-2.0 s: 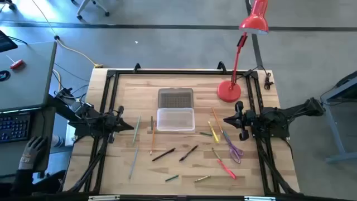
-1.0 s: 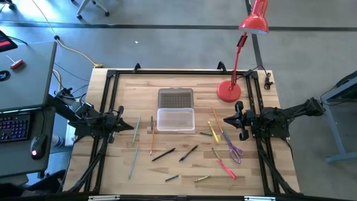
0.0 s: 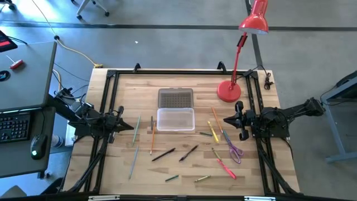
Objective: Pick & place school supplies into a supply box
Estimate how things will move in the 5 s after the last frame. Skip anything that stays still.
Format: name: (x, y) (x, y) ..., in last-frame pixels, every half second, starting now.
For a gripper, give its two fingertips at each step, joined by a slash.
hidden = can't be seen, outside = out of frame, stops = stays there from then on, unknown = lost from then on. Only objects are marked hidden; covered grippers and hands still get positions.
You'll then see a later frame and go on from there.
robot's right gripper: (224, 121)/(224, 121) (224, 121)/(224, 121) (224, 121)/(224, 121) (224, 121)/(224, 121) (224, 121)/(224, 121) (224, 121)/(224, 121) (224, 121)/(224, 121) (224, 118)/(224, 118) (226, 112)/(226, 112) (228, 109)/(228, 109) (223, 113)/(223, 113)

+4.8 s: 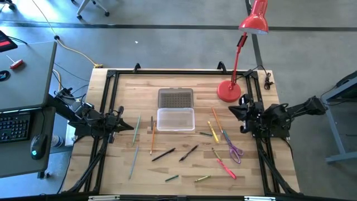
green pencil: (136, 131) (136, 131) (136, 131) (136, 131) (136, 131) (136, 131) (136, 131) (136, 130) hidden hidden (125, 122)
robot's left gripper: (134, 129)/(134, 130) (133, 117)/(133, 118) (135, 110)/(135, 110) (137, 110)/(138, 111) (141, 109)/(141, 109) (140, 113)/(143, 114) (138, 117)/(141, 118) (137, 117)/(140, 118) (135, 111)/(136, 111) (133, 105)/(135, 106) (135, 104)/(138, 105)
robot's right gripper: (228, 109)/(228, 109) (211, 116)/(211, 116) (205, 118)/(205, 118) (206, 115)/(206, 115) (207, 114)/(207, 114) (208, 122)/(208, 122) (208, 126)/(208, 126) stops

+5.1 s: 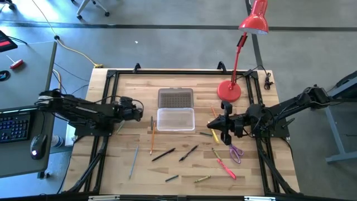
green pencil: (125, 122) (125, 122) (125, 122) (127, 121) hidden (130, 121) (130, 121) (132, 119) (135, 115) hidden (138, 112)
robot's left gripper: (133, 104)/(136, 105) (129, 113)/(131, 114) (130, 113)/(132, 114) (136, 111)/(136, 112) (137, 109)/(138, 109) (133, 111)/(136, 112) (133, 112)/(136, 113) (136, 111)/(137, 111) (139, 104)/(140, 104) (140, 104)/(144, 104) (138, 105)/(141, 105)

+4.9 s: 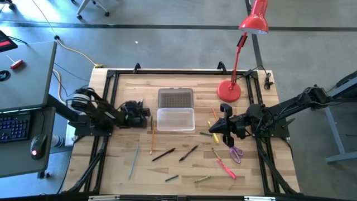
green pencil: (137, 112) (141, 113) (148, 114) (163, 115) (174, 119) (176, 122) stops
robot's left gripper: (138, 105)/(141, 106) (142, 105)/(143, 105) (155, 106)/(156, 106) (172, 112)/(172, 113) (184, 118)/(185, 119) (184, 114)/(185, 117) (171, 106)/(173, 109) (141, 124)/(143, 126) (136, 151)/(138, 152) (133, 150)/(136, 151) (137, 149)/(139, 151)

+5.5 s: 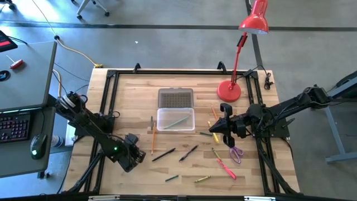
light blue pencil: (132, 160) hidden hidden (140, 151) (140, 151) (141, 148) (142, 146) (142, 145) hidden hidden (167, 117)
robot's left gripper: (138, 149)/(139, 150) (142, 145)/(142, 146) (146, 140)/(146, 140) (147, 141)/(148, 141) (148, 141)/(149, 142) (149, 138)/(150, 139) (151, 137)/(152, 138) (151, 138)/(152, 138) (140, 133)/(140, 133) (163, 118)/(164, 118) (178, 112)/(179, 113)

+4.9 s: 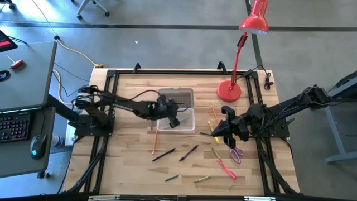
light blue pencil: (167, 117) (170, 119) (173, 122) stops
orange pencil: (156, 138) (156, 138) (156, 138) (156, 138) (156, 138) (156, 138) (156, 138) hidden hidden hidden (145, 142)
robot's left gripper: (177, 109)/(177, 110) (183, 114)/(184, 116) (185, 111)/(187, 114) (178, 109)/(180, 112) (148, 122)/(150, 124) (153, 135)/(156, 137) (157, 133)/(159, 135) (157, 133)/(159, 135) (152, 137)/(154, 139) (147, 138)/(149, 140) (146, 140)/(148, 141)

